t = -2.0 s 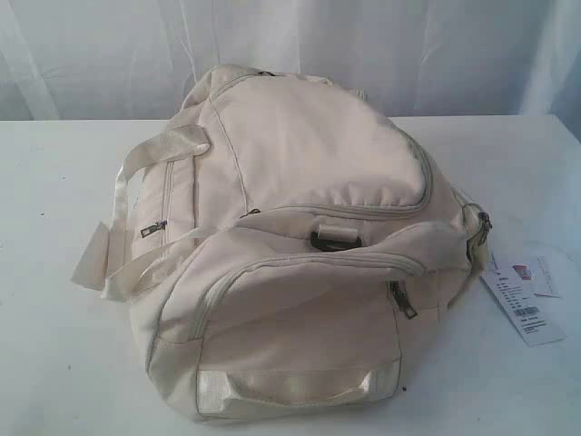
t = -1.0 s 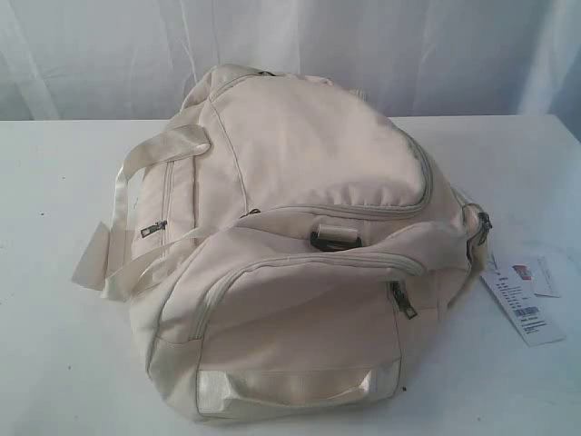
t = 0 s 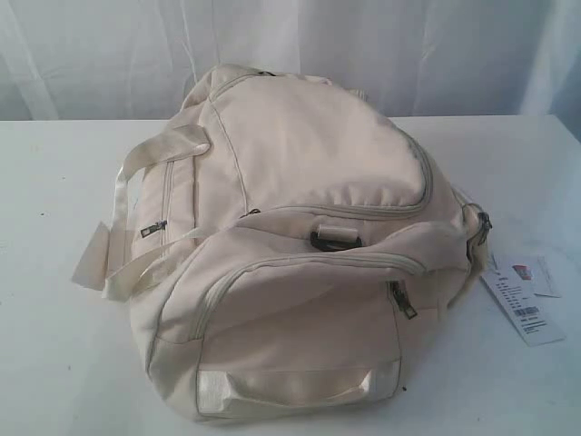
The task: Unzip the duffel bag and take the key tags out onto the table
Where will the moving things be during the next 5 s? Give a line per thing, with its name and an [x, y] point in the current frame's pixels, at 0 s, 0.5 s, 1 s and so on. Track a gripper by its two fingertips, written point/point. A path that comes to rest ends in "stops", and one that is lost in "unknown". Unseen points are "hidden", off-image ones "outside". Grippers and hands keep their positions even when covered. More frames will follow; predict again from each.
cream duffel bag: [295, 245] [295, 245] [295, 245] [295, 245] [295, 245] [295, 245] [295, 245] [307, 238] [317, 234] stops
robot's left gripper: outside outside [163, 13]/[197, 25] [186, 83]/[214, 96] [211, 110]/[230, 123] [231, 125]/[232, 127] [236, 127]/[237, 129] [147, 111]/[148, 111] [146, 100]/[164, 113] [160, 107]/[189, 126] [180, 105]/[184, 106]
robot's right gripper: outside outside [524, 300]/[524, 300] [411, 252]/[411, 252] [411, 247]/[411, 247] [381, 255]/[438, 280] [391, 246]/[405, 271] [443, 223]/[447, 226] [471, 213]/[475, 216] stops

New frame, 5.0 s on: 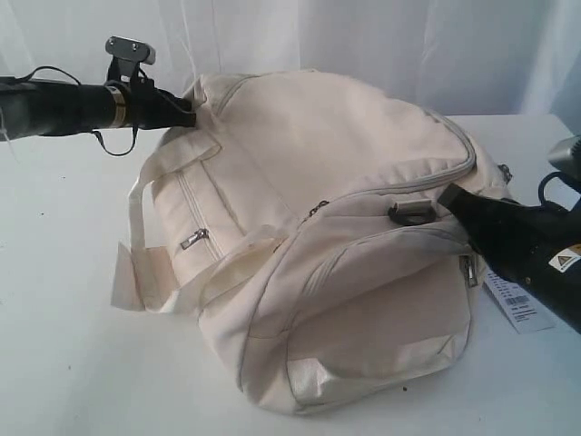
cream duffel bag: [319, 233] [319, 231] [275, 223] [261, 253] [258, 277] [255, 279] [255, 280] [256, 280] [252, 279] [224, 275] [196, 271]
robot's left gripper: [180, 105]/[184, 106] [167, 108]/[169, 108] [57, 120]/[59, 117] [30, 204]/[34, 201] [36, 248]/[39, 245] outside/[24, 202] outside/[34, 172] [24, 220]/[57, 204] [40, 218]/[48, 216] [22, 220]/[30, 218] outside
robot's right gripper: [469, 215]/[473, 218] [469, 212]/[473, 215] [463, 162]/[467, 164] [457, 153]/[462, 154] [408, 149]/[413, 149] [377, 101]/[435, 102] [439, 147]/[513, 138] [424, 246]/[496, 247] [428, 272]/[455, 274] [427, 267]/[433, 267] [368, 248]/[373, 250]

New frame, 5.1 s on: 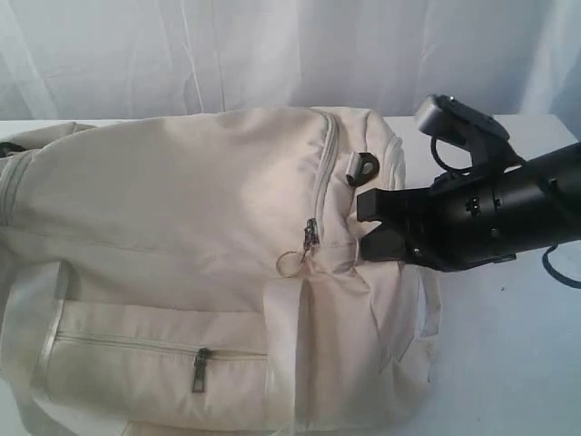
cream duffel bag: [191, 271] [158, 269] [153, 268] stops
robot's left gripper: outside outside outside/[14, 84] [110, 143]/[143, 141] [194, 228]/[232, 235] [231, 228]/[262, 236] [247, 224]/[271, 231] [274, 233]/[297, 241] [288, 235]/[295, 238] [288, 235]/[295, 239] [286, 235]/[299, 241]
robot's right gripper: [366, 250]/[371, 252] [330, 262]/[335, 263] [330, 260]/[335, 261] stops

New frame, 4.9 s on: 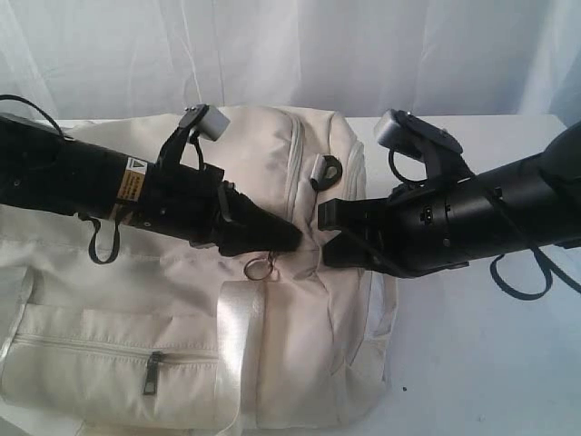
robot's left gripper: [285, 234]/[300, 242] [276, 228]/[282, 231] [263, 223]/[268, 225] [256, 220]/[266, 224] [250, 238]/[260, 245] [262, 244]/[274, 256] [261, 230]/[274, 241] [257, 236]/[271, 256] [271, 237]/[283, 262] [278, 247]/[283, 256] [269, 239]/[274, 248]

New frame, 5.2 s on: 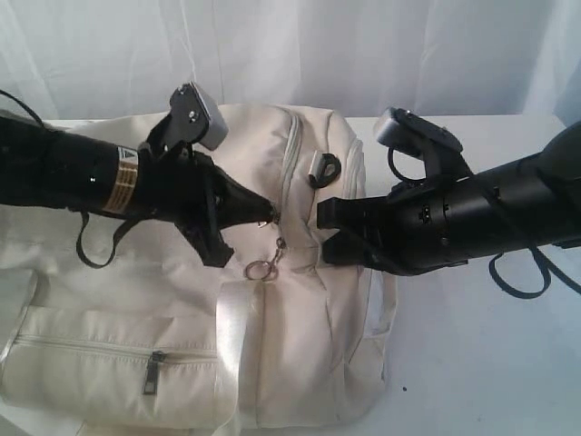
robot's left gripper: [267, 212]/[269, 216] [245, 182]/[254, 192] [251, 204]/[268, 234] [246, 223]/[261, 253] [256, 217]/[273, 249] [258, 215]/[275, 246] [264, 224]/[282, 255] [275, 222]/[285, 238] [271, 224]/[277, 233] [268, 223]/[270, 227] [259, 183]/[262, 187]

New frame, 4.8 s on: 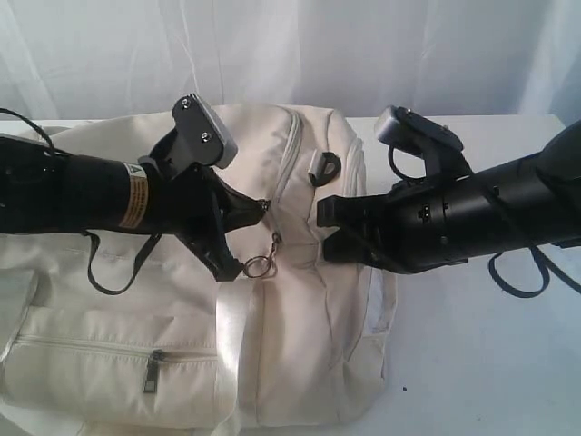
cream duffel bag: [154, 267] [165, 260] [173, 253] stops
robot's left gripper: [258, 208]/[261, 211] [269, 125]/[272, 128] [263, 112]/[266, 115] [293, 123]/[296, 125] [281, 130]/[283, 132] [264, 128]/[266, 130] [252, 95]/[254, 98] [246, 70]/[249, 72] [247, 58]/[250, 60] [199, 48]/[201, 48] [214, 91]/[216, 91]
robot's right gripper: [328, 252]/[332, 254] [330, 238]/[335, 239] [317, 149]/[370, 145] [277, 178]/[323, 155] [297, 177]/[317, 166] [300, 178]/[306, 175] [298, 190]/[304, 187] [297, 194]/[302, 191] [296, 199]/[301, 196] [302, 181]/[307, 177] [298, 177]/[313, 166]

